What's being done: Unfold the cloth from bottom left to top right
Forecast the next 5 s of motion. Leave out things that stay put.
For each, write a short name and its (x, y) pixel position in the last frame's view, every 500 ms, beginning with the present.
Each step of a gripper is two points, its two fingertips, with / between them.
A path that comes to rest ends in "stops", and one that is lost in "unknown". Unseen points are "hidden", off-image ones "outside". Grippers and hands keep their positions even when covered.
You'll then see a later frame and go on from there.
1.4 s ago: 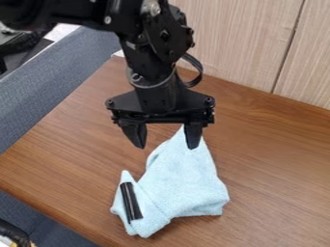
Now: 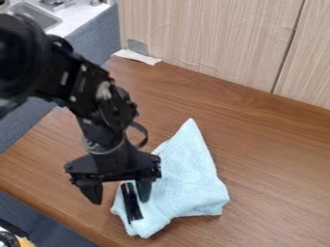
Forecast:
light blue cloth: (174, 187) (175, 183) (176, 180) (178, 177) (198, 172) (221, 167) (224, 168) (226, 170) stops
black robot gripper: (97, 204)/(144, 202) (109, 192)/(143, 190) (120, 180)/(142, 179) (132, 168)/(141, 167) (194, 141)/(200, 140) (261, 117)/(267, 116) (285, 133)/(290, 131) (291, 142)/(304, 142) (278, 133)/(307, 132) (262, 122)/(307, 119) (253, 114)/(307, 111)

